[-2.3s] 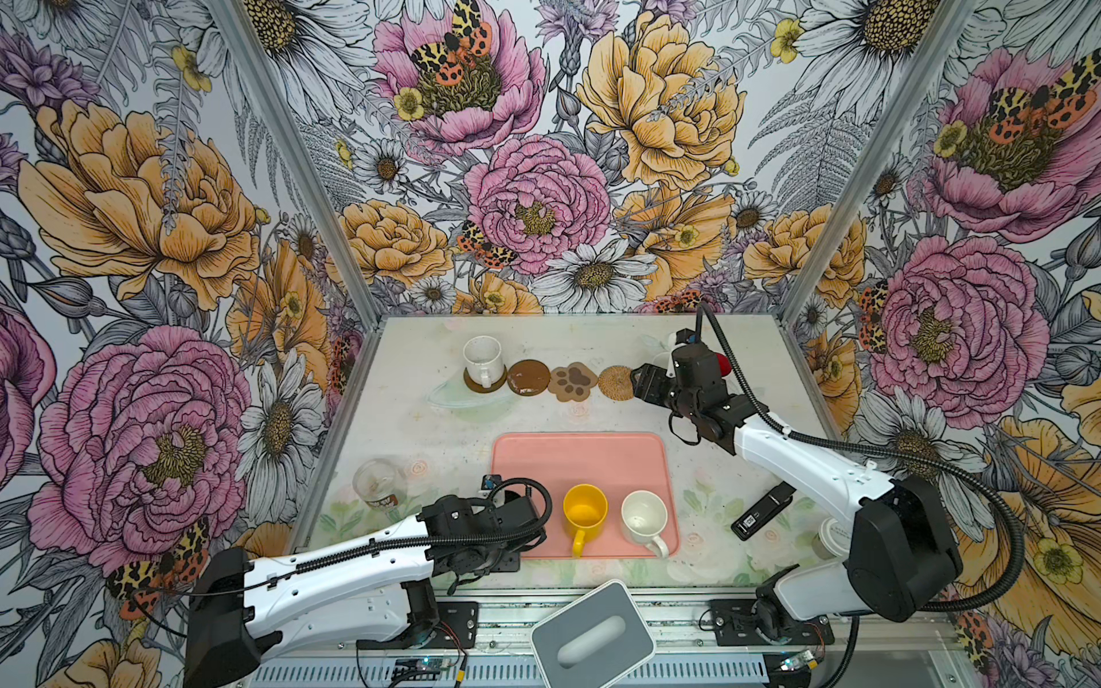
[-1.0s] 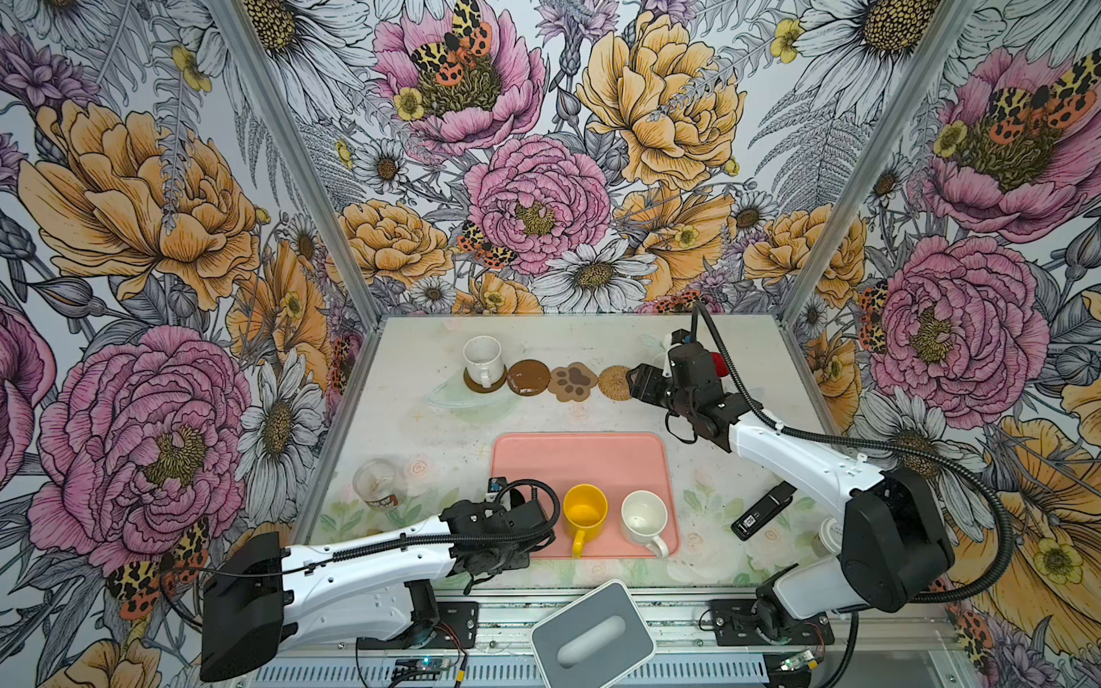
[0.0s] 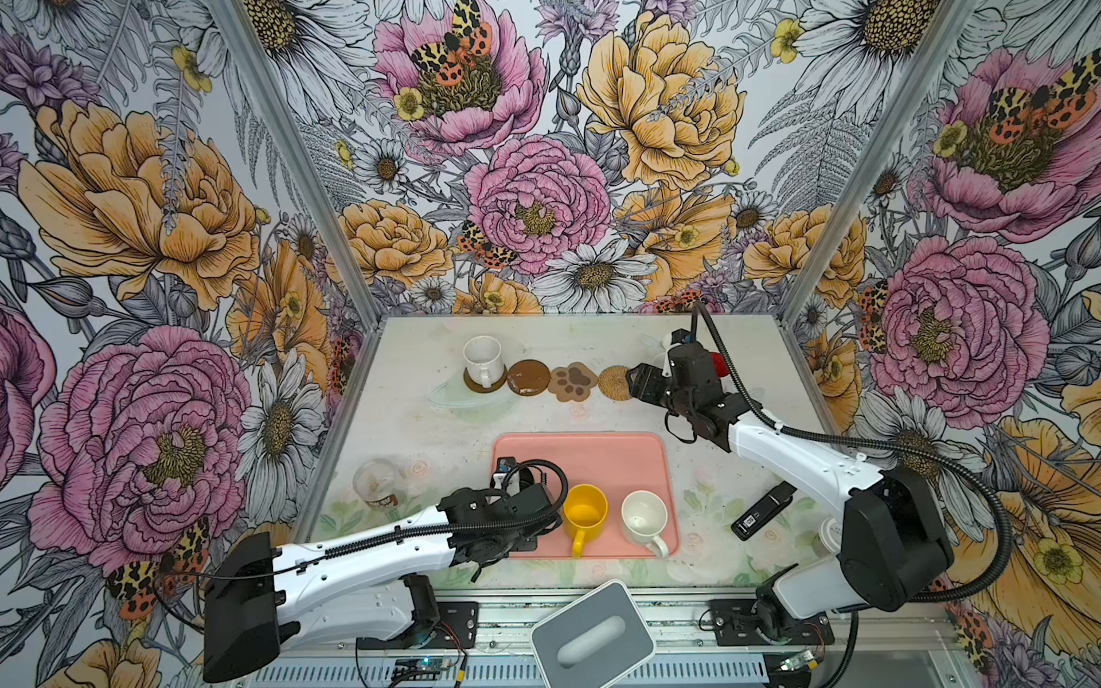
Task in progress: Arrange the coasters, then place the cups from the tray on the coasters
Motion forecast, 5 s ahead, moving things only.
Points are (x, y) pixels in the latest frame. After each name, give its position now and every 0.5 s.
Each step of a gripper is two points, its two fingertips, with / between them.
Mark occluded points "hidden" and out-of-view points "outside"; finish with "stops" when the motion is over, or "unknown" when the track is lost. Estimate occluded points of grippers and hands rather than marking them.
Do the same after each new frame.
black cup: (521, 492) (526, 429) (532, 373) hidden hidden hidden hidden hidden hidden hidden (530, 359)
left gripper: (516, 506)/(533, 514) (519, 441)/(536, 447) (523, 384)/(540, 389) (528, 368)/(544, 373) (525, 365)/(540, 370) (524, 363)/(540, 368) stops

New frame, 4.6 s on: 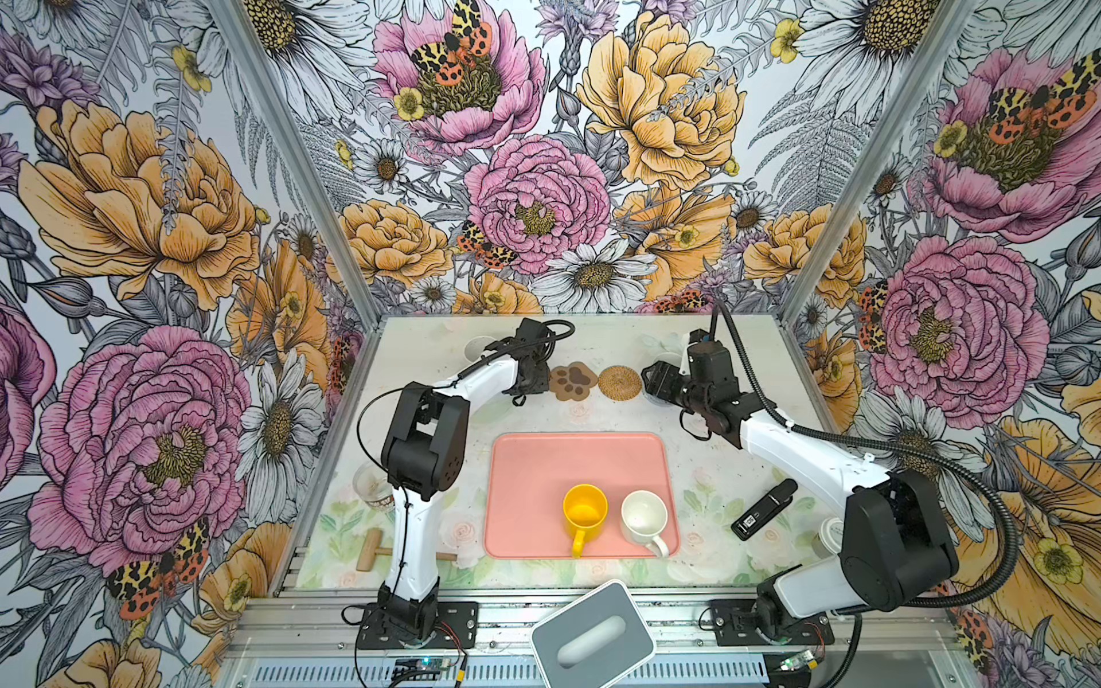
left gripper: (523, 359)/(538, 365) (518, 358)/(542, 363) (516, 368)/(540, 375) (515, 378)/(539, 386) stops
right gripper: (643, 385)/(652, 365) (643, 385)/(652, 365) (636, 404)/(644, 382) (629, 423)/(636, 399) (633, 468)/(643, 445) (644, 510)/(655, 487) (652, 534)/(664, 513) (655, 547)/(669, 526) (647, 547)/(664, 530) (642, 544)/(659, 530) (640, 538)/(655, 528)

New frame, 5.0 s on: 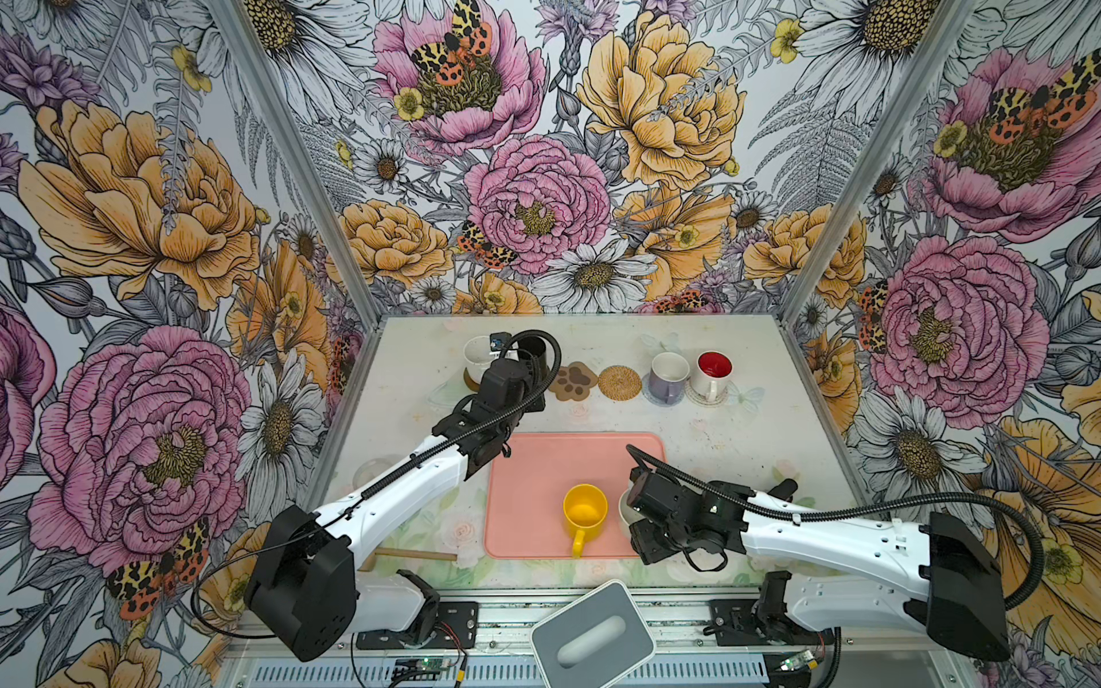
white cup: (642, 514) (642, 510) (642, 507) (641, 505) (639, 499) (639, 485) (639, 455) (637, 420) (635, 384) (631, 368) (628, 365)
right gripper: (640, 538)/(655, 528) (640, 534)/(654, 526) (640, 531)/(654, 523) (640, 529)/(653, 520) (638, 524)/(651, 515) (636, 509)/(650, 501) (635, 479)/(649, 470) (632, 441)/(646, 433) (629, 403)/(642, 396) (624, 386)/(638, 379) (621, 380)/(635, 373)

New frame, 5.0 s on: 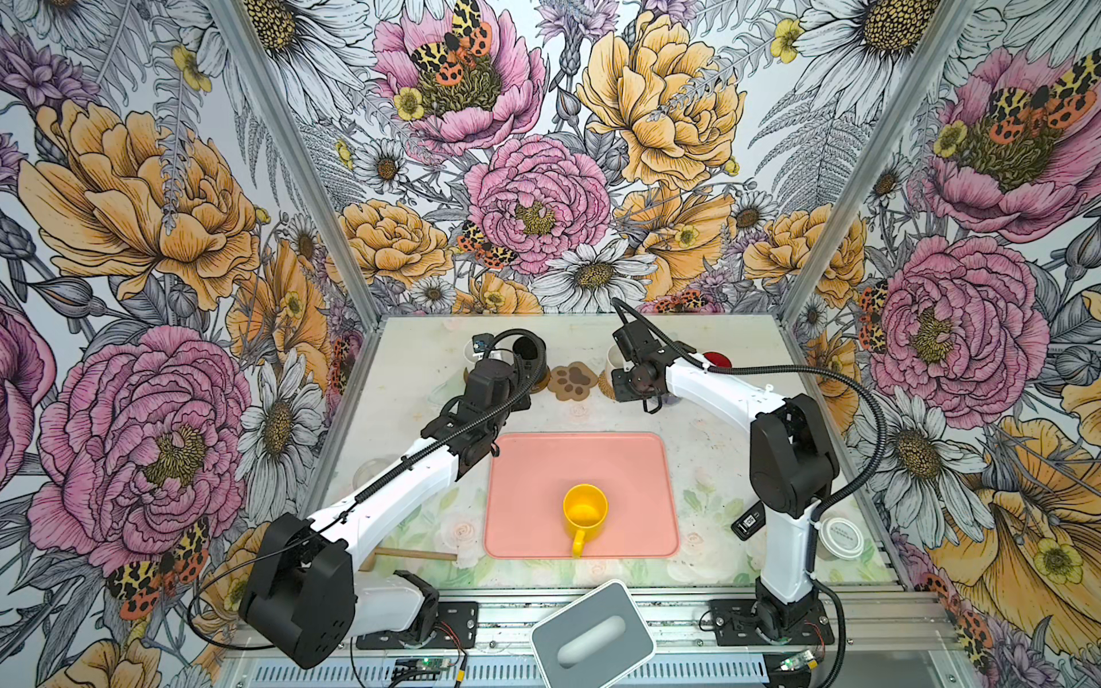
left gripper: (501, 382)/(525, 390) (501, 382)/(525, 390) (501, 382)/(525, 390) (499, 382)/(523, 390) (498, 382)/(522, 390) (497, 382)/(521, 390) (496, 382)/(520, 390) (496, 382)/(520, 390) (500, 383)/(524, 392) (506, 385)/(530, 394) (523, 390)/(547, 401)

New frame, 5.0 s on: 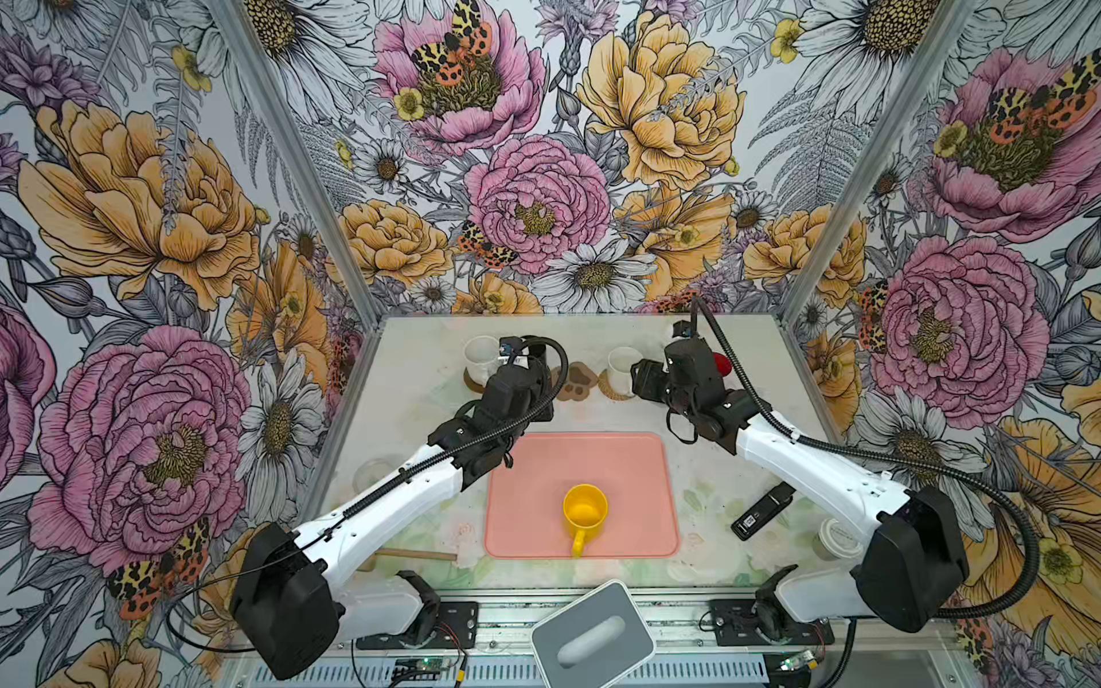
left gripper: (523, 390)/(547, 401) (525, 411)/(549, 423) (548, 447)/(569, 463) (572, 482)/(588, 502) (580, 499)/(594, 521) (581, 507)/(595, 530) (587, 516)/(599, 538) (594, 522)/(606, 543) (598, 524)/(610, 544) (596, 520)/(608, 534) (593, 516)/(605, 528)

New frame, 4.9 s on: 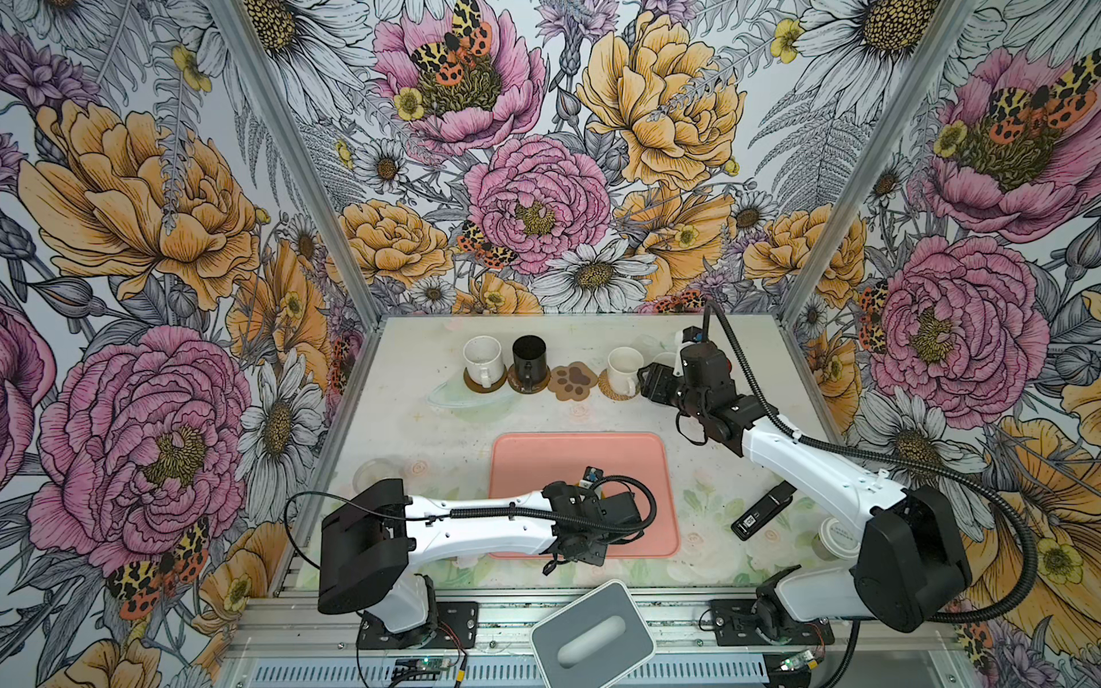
yellow cup: (585, 504) (585, 502) (583, 499) (578, 492) (573, 479) (569, 461) (568, 424) hidden hidden hidden hidden
left gripper: (594, 516)/(606, 528) (592, 514)/(604, 526) (590, 511)/(602, 523) (585, 504)/(597, 516) (578, 492)/(590, 504) (573, 474)/(585, 485) (568, 436)/(581, 445) (568, 399)/(582, 407) (569, 380)/(582, 387) (568, 369)/(581, 376) (568, 366)/(581, 373)

